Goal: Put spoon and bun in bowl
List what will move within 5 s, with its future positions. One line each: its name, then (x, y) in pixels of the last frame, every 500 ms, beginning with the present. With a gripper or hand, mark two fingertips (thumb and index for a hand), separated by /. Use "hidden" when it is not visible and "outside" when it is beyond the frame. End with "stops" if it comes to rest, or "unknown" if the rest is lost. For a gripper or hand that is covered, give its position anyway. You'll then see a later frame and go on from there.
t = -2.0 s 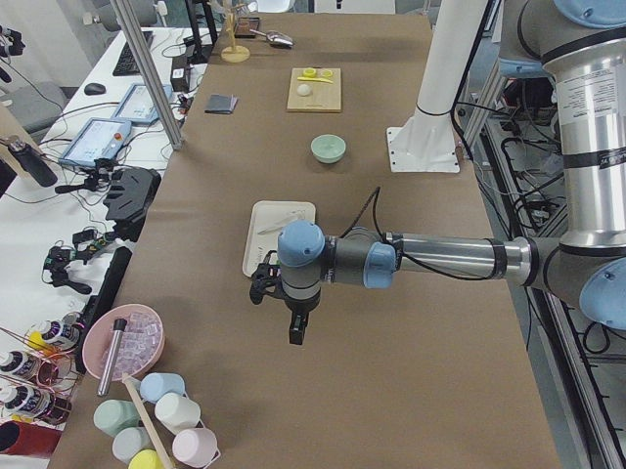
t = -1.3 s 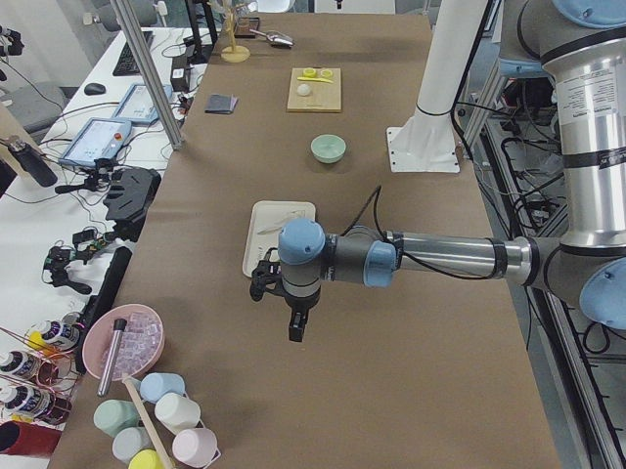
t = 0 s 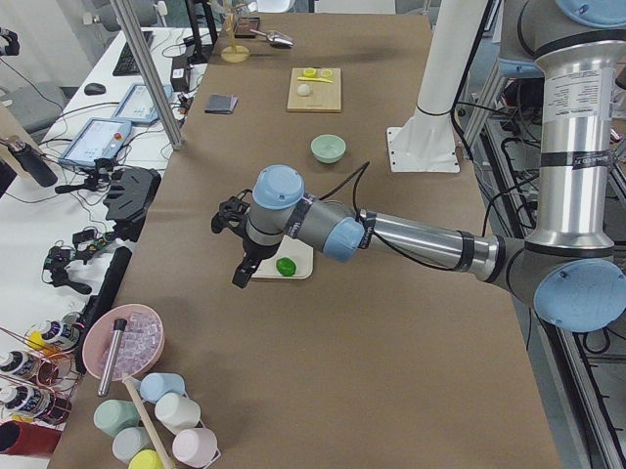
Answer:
hand on the left: outside outside outside outside outside outside outside outside outside (34, 86)/(31, 93) (71, 84)/(72, 90)
robot's left gripper: (242, 283)/(261, 255) (254, 259)/(267, 232) (266, 246)/(271, 221) (268, 237)/(270, 215) (270, 234)/(272, 218) (270, 235)/(272, 222) (270, 226)/(270, 224) (270, 211)/(270, 211) (271, 214)/(272, 206) (278, 221)/(281, 202) (282, 225)/(284, 206)
robot's right gripper: (320, 1)/outside (314, 18)/(311, 10) (309, 48)/(310, 39) (308, 62)/(310, 53) stops

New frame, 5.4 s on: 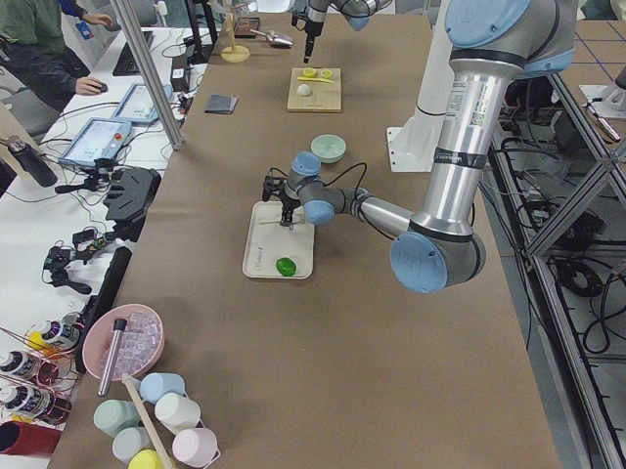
white spoon: (281, 220) (279, 202) (278, 185) (290, 170) (306, 156) (320, 145) hidden hidden hidden hidden (320, 148)
hand on the right: (106, 24)/(111, 23) (111, 30)/(118, 29) (117, 37)/(124, 35) (118, 38)/(125, 36) (118, 38)/(125, 36) (118, 38)/(125, 36) (117, 37)/(124, 35) (116, 35)/(123, 33) (116, 38)/(124, 36) (115, 41)/(126, 40) (115, 43)/(127, 43)
robot's left gripper: (282, 225)/(284, 211) (283, 220)/(284, 213) (283, 197)/(284, 190) (294, 156)/(294, 148) (316, 144)/(315, 137) (324, 145)/(323, 135) (325, 152)/(324, 130) (298, 183)/(301, 161) (271, 249)/(285, 225) (270, 267)/(285, 242) (270, 268)/(285, 243)
robot's right gripper: (308, 64)/(309, 55) (308, 64)/(309, 55) (308, 65)/(309, 55) (309, 65)/(310, 56) (309, 65)/(310, 56) (309, 66)/(309, 56) (308, 66)/(309, 57) (307, 68)/(308, 59) (307, 75)/(308, 65) (307, 90)/(309, 79) (308, 92)/(308, 87)

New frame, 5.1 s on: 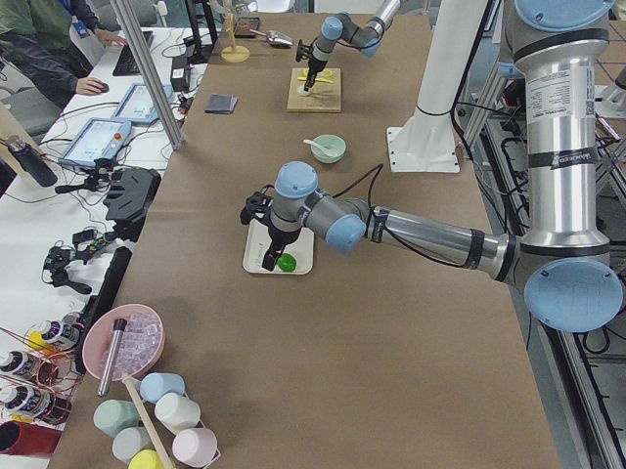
white bun: (304, 90) (304, 90) (314, 106) (326, 124) (328, 139) (328, 151) stops
hand on the left: (102, 82)/(108, 87) (102, 82)/(108, 87) (68, 71)/(71, 78) (29, 59)/(29, 68) (32, 71)/(35, 82) (37, 87)/(44, 98) (28, 102)/(36, 111) (23, 110)/(31, 117) outside outside outside
robot's left gripper: (270, 268)/(285, 243) (270, 268)/(285, 243) (270, 268)/(285, 243) (270, 269)/(285, 244) (272, 272)/(287, 247) (279, 285)/(293, 259) (292, 321)/(302, 292) (305, 335)/(315, 302) (308, 335)/(318, 302) (306, 332)/(316, 298) (305, 326)/(316, 293)
robot's right gripper: (308, 92)/(308, 88) (308, 92)/(308, 91) (312, 103)/(312, 103) (330, 126)/(330, 125) (333, 131)/(335, 127) (322, 122)/(326, 113) (299, 95)/(303, 86) (294, 63)/(294, 53) (310, 28)/(307, 18) (329, 6)/outside (336, 6)/outside

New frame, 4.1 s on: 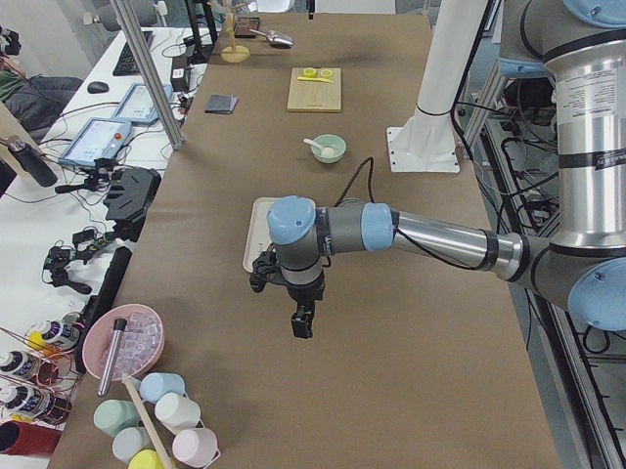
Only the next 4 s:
robot's right gripper: (314, 20)/(312, 10) (332, 6)/outside (337, 6)/outside stops

